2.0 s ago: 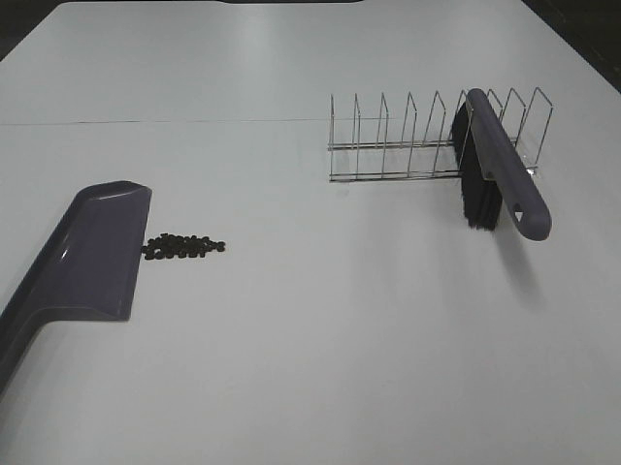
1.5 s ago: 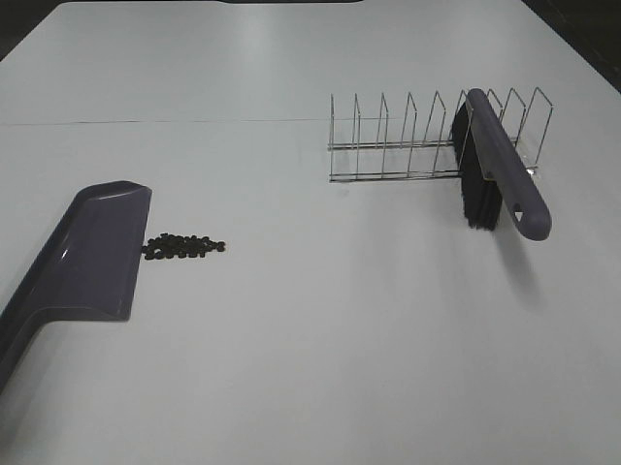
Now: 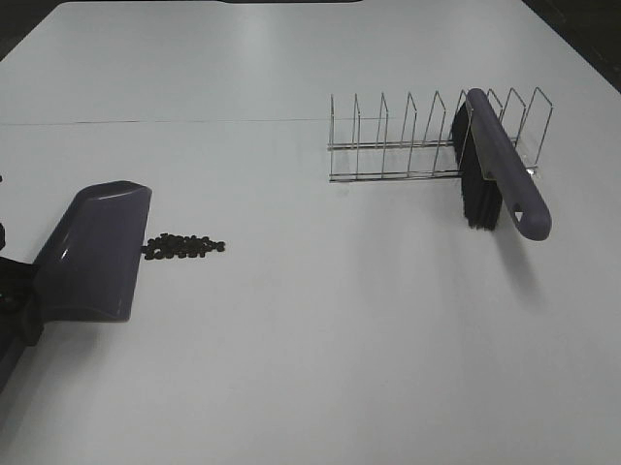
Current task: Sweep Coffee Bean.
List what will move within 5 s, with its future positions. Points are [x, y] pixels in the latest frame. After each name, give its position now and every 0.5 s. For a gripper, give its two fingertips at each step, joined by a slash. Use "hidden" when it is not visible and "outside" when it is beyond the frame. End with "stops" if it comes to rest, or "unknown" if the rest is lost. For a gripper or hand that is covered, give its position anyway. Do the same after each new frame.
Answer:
gray dustpan: [76, 273] [76, 273] [76, 273] [70, 272] [68, 272] [66, 274] [66, 274] [66, 274] [66, 275] [60, 280] [49, 279]
gray brush with black bristles: [495, 167] [495, 167] [495, 167] [495, 167] [495, 167] [495, 167] [495, 167] [495, 167] [499, 168] [516, 146] [537, 133]
left gripper: [33, 345]/[0, 339] [53, 343]/[0, 338] [56, 354]/[0, 347] [26, 358]/[0, 352] [21, 358]/[0, 353] [19, 360]/[0, 354] [19, 360]/[0, 355] [19, 360]/[0, 355] [18, 362]/[0, 355] [9, 364]/[0, 357] [0, 358]/[0, 351]
right gripper: outside outside outside outside outside outside [508, 94]/[581, 90] [467, 143]/[533, 138] [467, 160]/[511, 154] [492, 136]/[518, 128] [512, 123]/[538, 113]

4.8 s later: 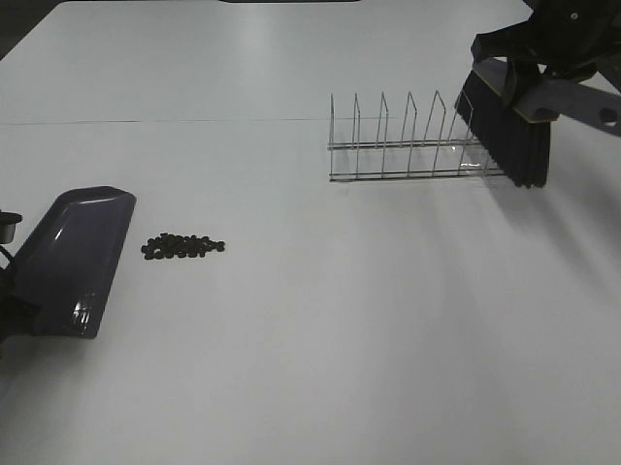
gray dustpan: [50, 283] [47, 273] [52, 261] [70, 265] [81, 280] [91, 283] [93, 289] [94, 292] stops
gray brush with black bristles: [532, 116] [544, 158] [528, 197] [451, 216] [385, 226] [317, 237] [249, 264] [177, 277] [141, 239] [179, 172] [298, 111]
pile of coffee beans: [180, 246] [180, 246] [180, 246] [180, 246] [181, 246] [185, 247] [180, 252] hidden [92, 289] stops
left gripper: [0, 364]/[0, 357] [0, 349]/[0, 340] [0, 330]/[0, 320] [0, 336]/[0, 326] [2, 358]/[0, 348] [8, 366]/[0, 356] [9, 377]/[0, 367] [11, 384]/[0, 374] [13, 386]/[0, 376] [15, 387]/[0, 377] [19, 388]/[0, 378]
right gripper: [506, 107]/[532, 97] [521, 147]/[547, 137] [501, 187]/[528, 176] [413, 209]/[440, 198] [347, 222]/[371, 210] [282, 232]/[306, 221] [211, 257]/[238, 247] [142, 261]/[172, 250] [115, 221]/[145, 210] [157, 162]/[183, 148] [267, 106]/[292, 93]

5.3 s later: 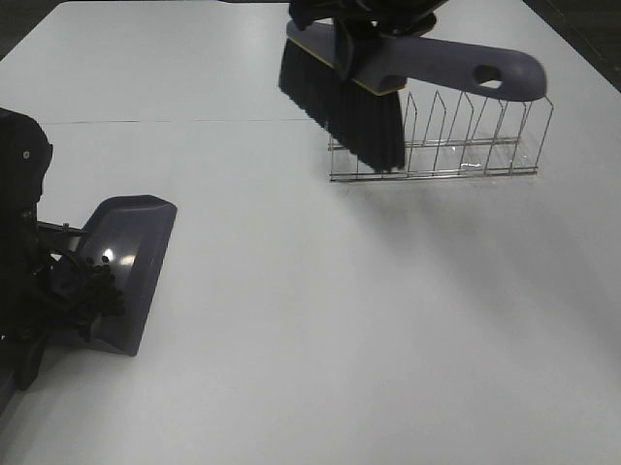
gray dustpan: [97, 294] [103, 293] [109, 292] [110, 291] [113, 284] [116, 277] [119, 270] [120, 265] [122, 259] [129, 237] [131, 235]
gray brush with black bristles: [383, 85] [461, 136] [530, 182] [533, 196] [520, 180] [506, 164] [497, 153] [500, 156] stops
pile of coffee beans: [96, 290] [108, 286] [119, 283] [121, 281] [126, 273] [130, 265] [134, 257] [136, 253] [138, 246] [143, 224] [144, 223]
left gripper: [23, 389]/[0, 380] [45, 387]/[12, 379] [64, 385]/[24, 378] [66, 384]/[26, 377] [72, 371]/[32, 365] [78, 359]/[38, 353] [83, 348]/[43, 342] [84, 342]/[45, 336] [87, 333]/[48, 327] [96, 297]/[60, 290] [87, 247]/[38, 241]
right gripper: [343, 79]/[370, 67] [427, 127]/[454, 115] [501, 170]/[529, 160] [502, 182]/[530, 174] [492, 167]/[519, 160] [483, 152]/[509, 145] [473, 134]/[507, 128] [464, 109]/[529, 101] [463, 84]/[557, 75] [507, 58]/[619, 50] outside

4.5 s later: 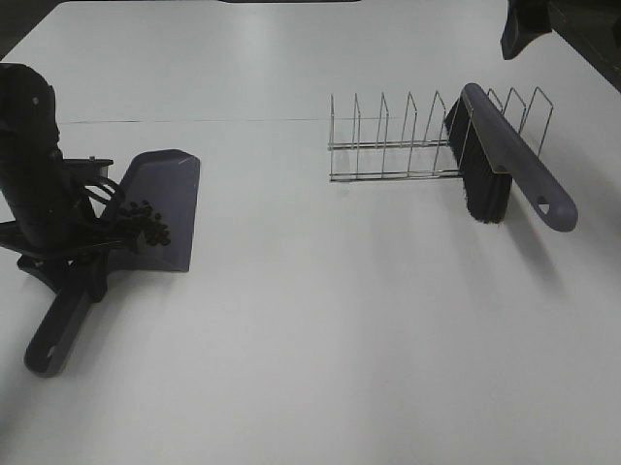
left gripper: [97, 300]/[61, 294] [88, 250]/[39, 244] [78, 201]/[17, 195] [71, 161]/[0, 155] outside outside outside outside outside outside outside

